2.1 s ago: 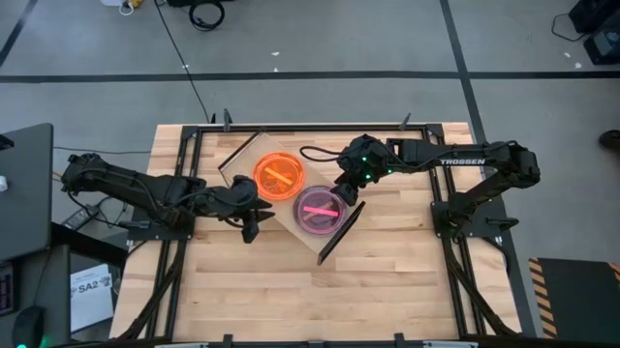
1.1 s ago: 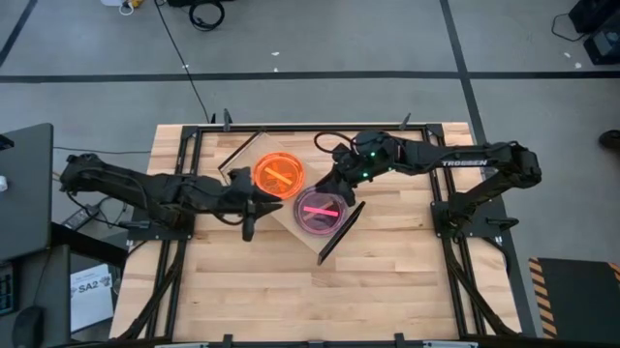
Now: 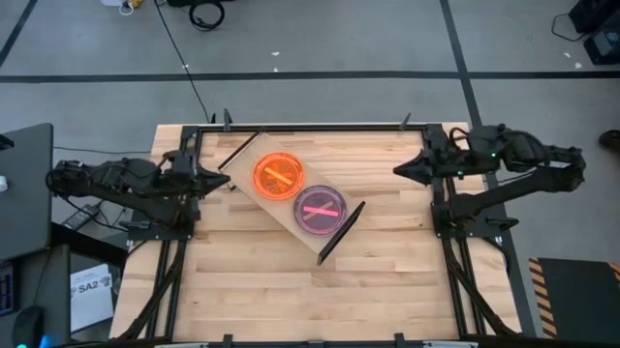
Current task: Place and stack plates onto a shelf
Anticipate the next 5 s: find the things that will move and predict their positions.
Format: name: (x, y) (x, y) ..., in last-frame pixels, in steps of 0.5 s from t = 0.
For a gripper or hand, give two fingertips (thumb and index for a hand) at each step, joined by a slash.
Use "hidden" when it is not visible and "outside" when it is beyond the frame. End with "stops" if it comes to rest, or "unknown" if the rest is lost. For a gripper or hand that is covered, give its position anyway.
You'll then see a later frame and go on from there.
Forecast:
robot's left gripper: (231, 177)/(231, 178) (235, 187)/(235, 187) (236, 192)/(236, 192) (238, 198)/(238, 198) (237, 200)/(237, 201) (236, 197)/(236, 198) (229, 195)/(229, 196) (234, 194)/(234, 195) (236, 183)/(237, 184) (241, 190)/(241, 191) (241, 190)/(241, 191)
robot's right gripper: (392, 171)/(392, 171) (391, 190)/(391, 189) (391, 197)/(391, 197) (395, 202)/(395, 202) (398, 203)/(397, 203) (397, 204)/(397, 203) (397, 204)/(397, 203) (398, 204)/(397, 204) (398, 204)/(398, 203) (398, 204)/(398, 204) (389, 206)/(389, 206)

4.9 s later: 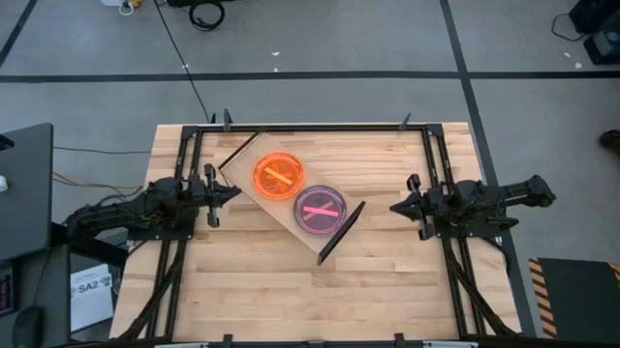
hand: outside outside outside outside outside (49, 328)/(19, 320) (45, 339)/(17, 328) stops
robot's right gripper: (390, 208)/(390, 208) (387, 191)/(387, 191) stops

